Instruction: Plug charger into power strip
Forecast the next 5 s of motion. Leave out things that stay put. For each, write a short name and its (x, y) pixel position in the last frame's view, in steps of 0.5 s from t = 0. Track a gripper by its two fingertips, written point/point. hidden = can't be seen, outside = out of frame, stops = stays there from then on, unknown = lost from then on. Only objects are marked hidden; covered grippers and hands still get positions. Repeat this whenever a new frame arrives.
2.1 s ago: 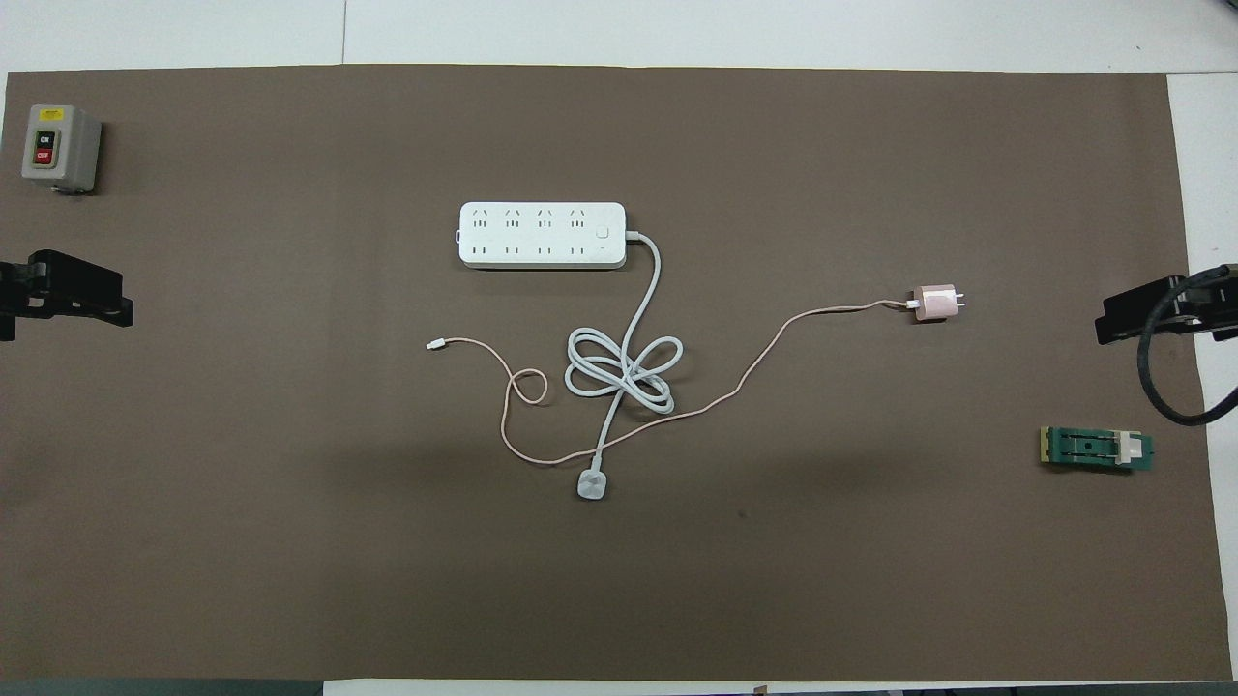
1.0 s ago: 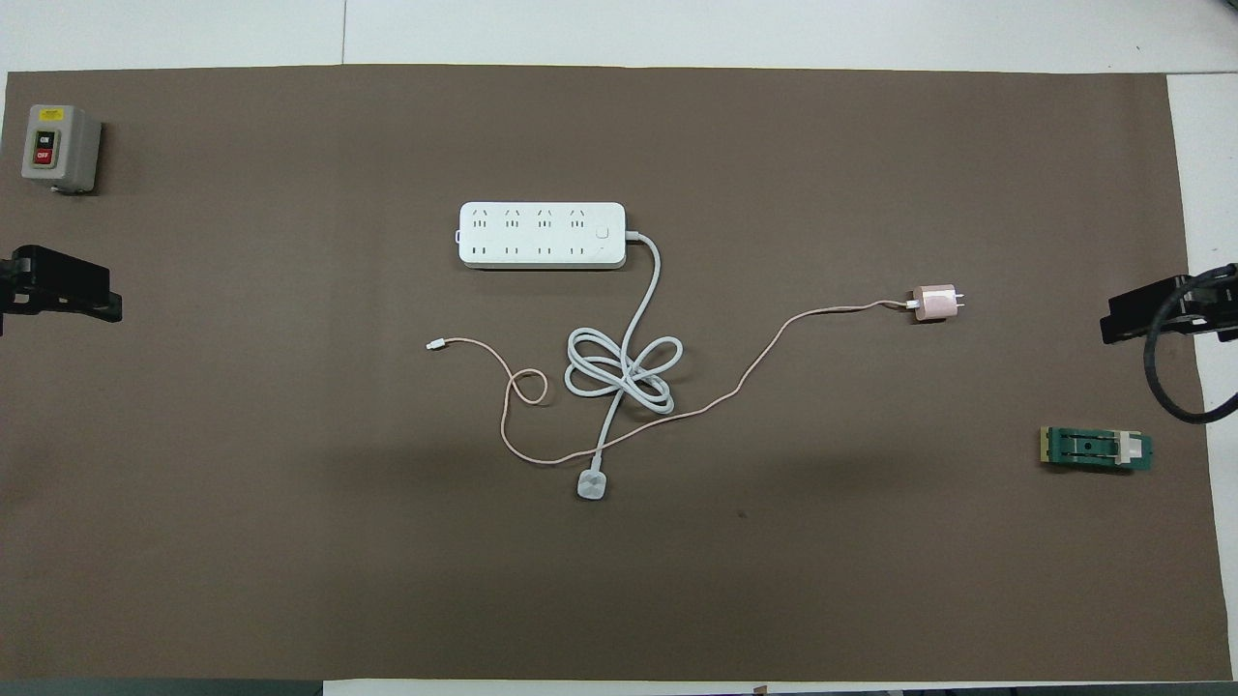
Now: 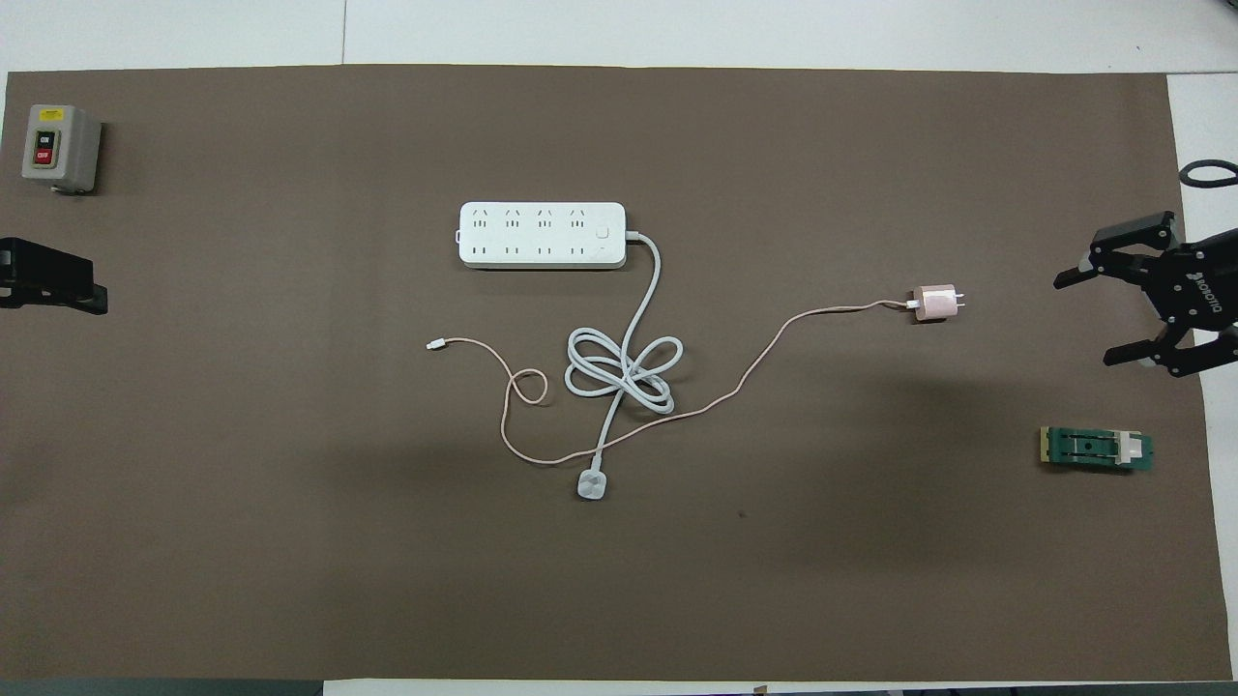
pink charger: (936, 302) (936, 302) (936, 302) (936, 302) (936, 302) (928, 286) (914, 259) (858, 227) (696, 210) (548, 215) (510, 229)
robot's left gripper: (95, 301)/outside (91, 301)/outside (91, 301)/outside (91, 301)/outside (91, 301)/outside (91, 299)/outside (91, 298)/outside (95, 298)/outside (94, 299)/outside (84, 293)/outside (111, 281)/(32, 321)
robot's right gripper: (1106, 352)/(1058, 283) (1031, 352)/(1008, 278) (982, 340)/(968, 271) (955, 333)/(941, 267) (942, 337)/(930, 273) (932, 320)/(926, 285) (918, 286)/(911, 250) (855, 247)/(846, 206) (683, 221)/(679, 174) (544, 243)/(542, 193) (508, 264)/(504, 214)

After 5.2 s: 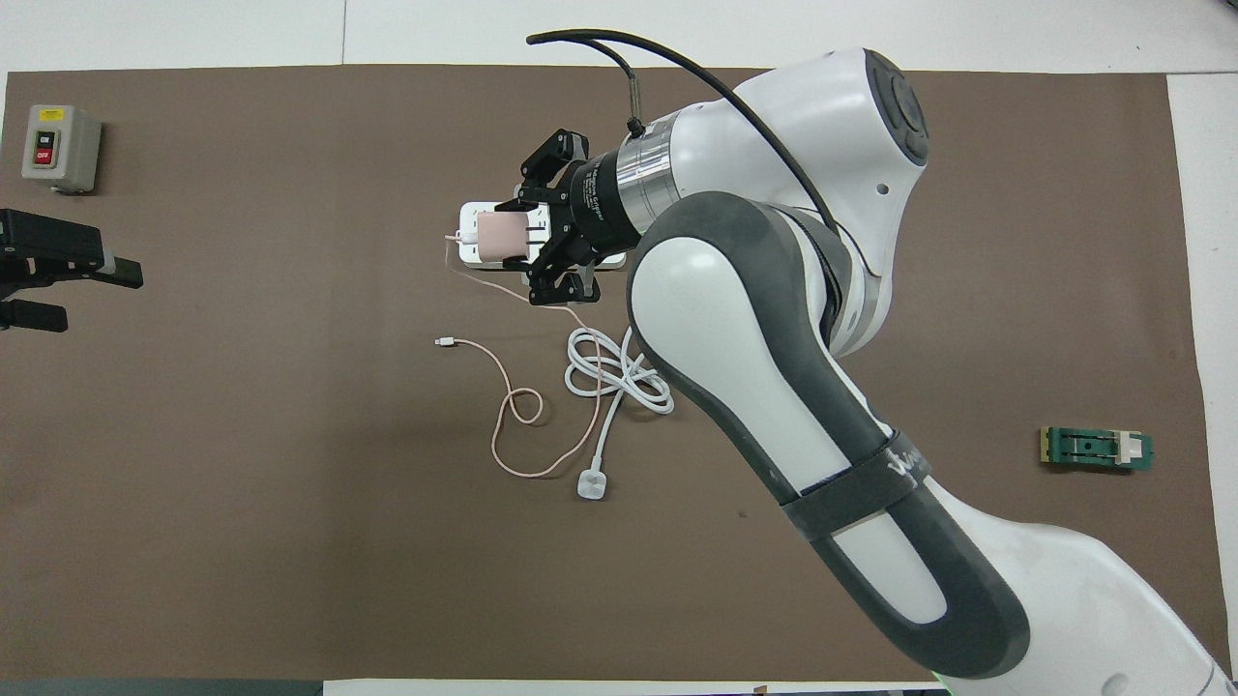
robot's left gripper: (143, 272)/(75, 315) (229, 229)/(184, 280) (286, 244)/(237, 277) (323, 220)/(287, 268) (357, 244)/(337, 282) (398, 264)/(385, 291) (418, 256)/(409, 284) (478, 262)/(475, 289) (495, 240)/(492, 270) stops

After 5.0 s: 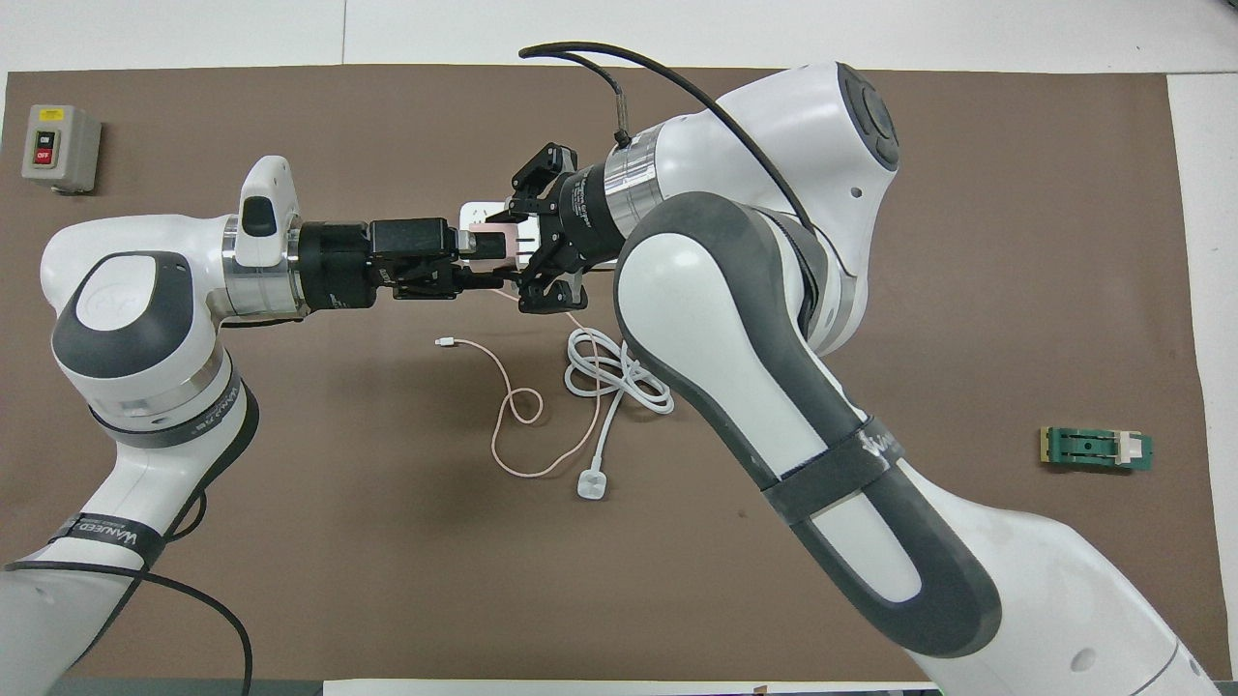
pink charger: (495, 246) (495, 246) (495, 246) (492, 244) (489, 244) (487, 242) (459, 237) (404, 240) (388, 236) (385, 238) (380, 245)
robot's left gripper: (502, 245)/(500, 275) (497, 241)/(498, 271) (500, 249)/(502, 269) (496, 253)/(497, 263) (488, 253)/(490, 262) (487, 253)/(489, 262) (467, 248)/(467, 259) (403, 252)/(393, 264) (385, 221)/(375, 245) (394, 224)/(390, 252) (378, 231)/(382, 258)
robot's right gripper: (498, 274)/(495, 226) (498, 274)/(495, 226) (497, 274)/(494, 226) (495, 273)/(492, 224) (493, 274)/(490, 225) (507, 287)/(505, 196) (591, 235)/(595, 146) (733, 180)/(733, 84) (853, 194)/(804, 117) (1009, 176)/(927, 148) (1152, 207)/(1053, 204)

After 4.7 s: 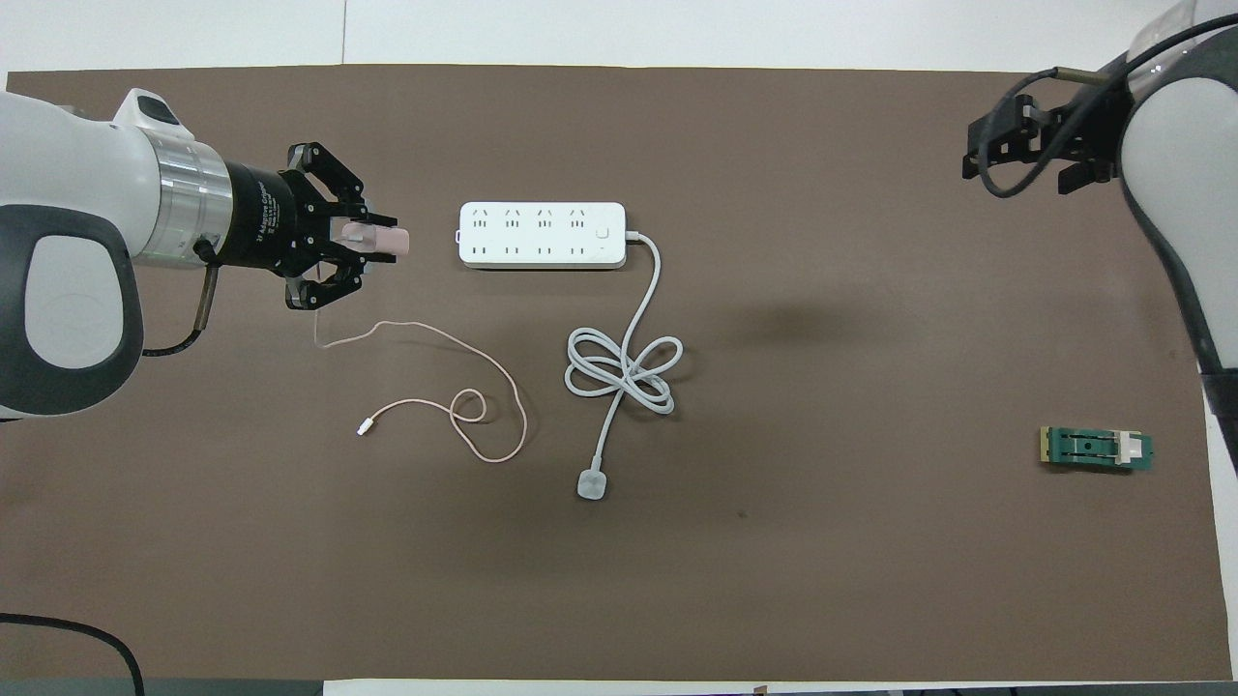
pink charger: (383, 240) (377, 247) (378, 253) (423, 259) (448, 245) (464, 231) (466, 233) (468, 235) (472, 239) stops
robot's left gripper: (391, 224)/(389, 252) (377, 231)/(382, 259) (369, 241)/(377, 266) (416, 252)/(422, 276) (447, 232)/(450, 255) (464, 215)/(465, 238) (467, 218)/(468, 240) (470, 224)/(471, 246) (475, 229)/(476, 250) stops
robot's right gripper: (1055, 179)/(966, 164) (1189, 247)/(1085, 244) (1210, 332)/(1102, 333) (1225, 333)/(1113, 335) outside/(1134, 336) stops

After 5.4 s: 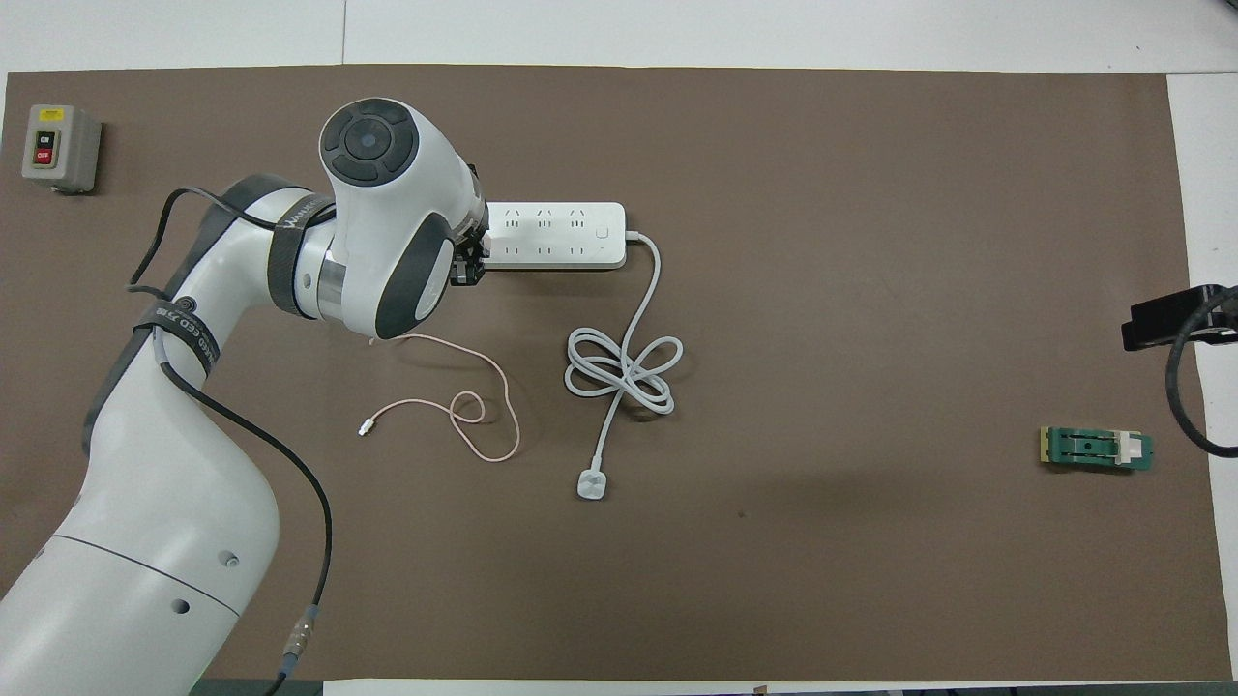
robot's left gripper: (479, 231)/(479, 252) (481, 233)/(481, 254) (483, 239)/(483, 259) (483, 239)/(483, 260) (482, 237)/(482, 258) (481, 236)/(481, 257) (473, 240)/(472, 262) (464, 216)/(464, 279) (453, 200)/(452, 269) (400, 173)/(403, 258) (331, 179)/(308, 273)

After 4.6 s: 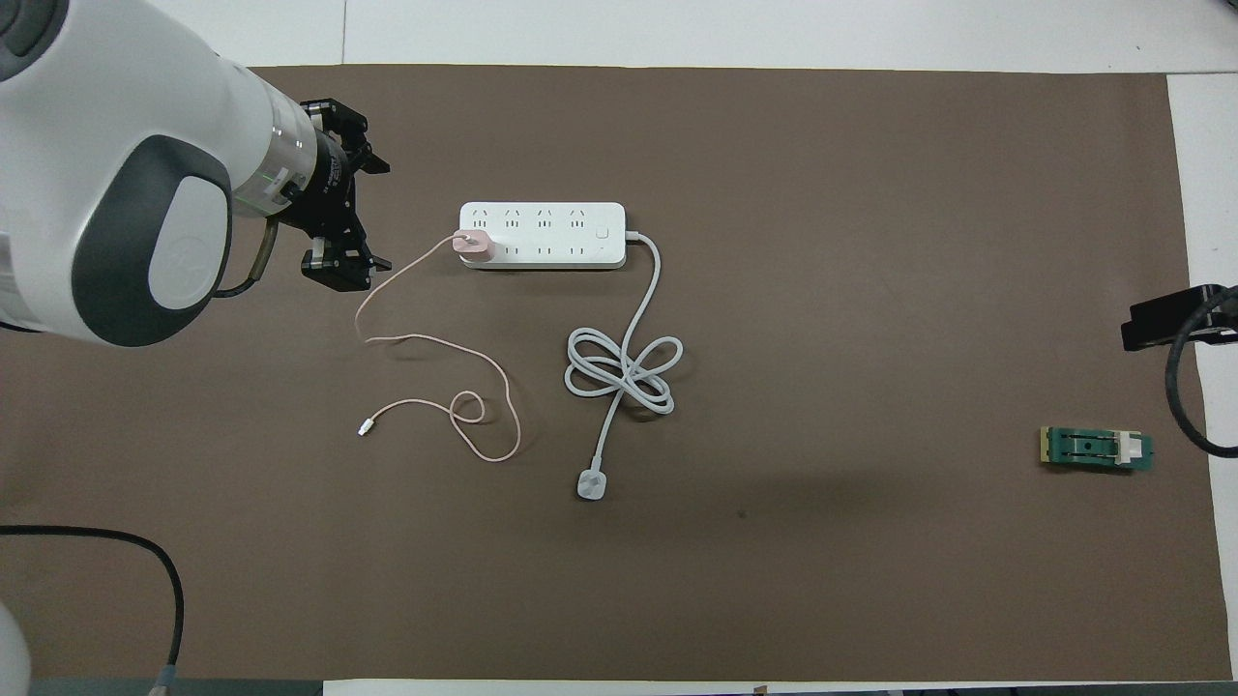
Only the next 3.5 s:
robot's left gripper: (385, 173)/(388, 261) (300, 182)/(265, 275) (175, 258)/(86, 322) (128, 315)/(15, 356) (135, 326)/(20, 358) (132, 316)/(16, 338) (132, 312)/(17, 331) (170, 315)/(63, 331)

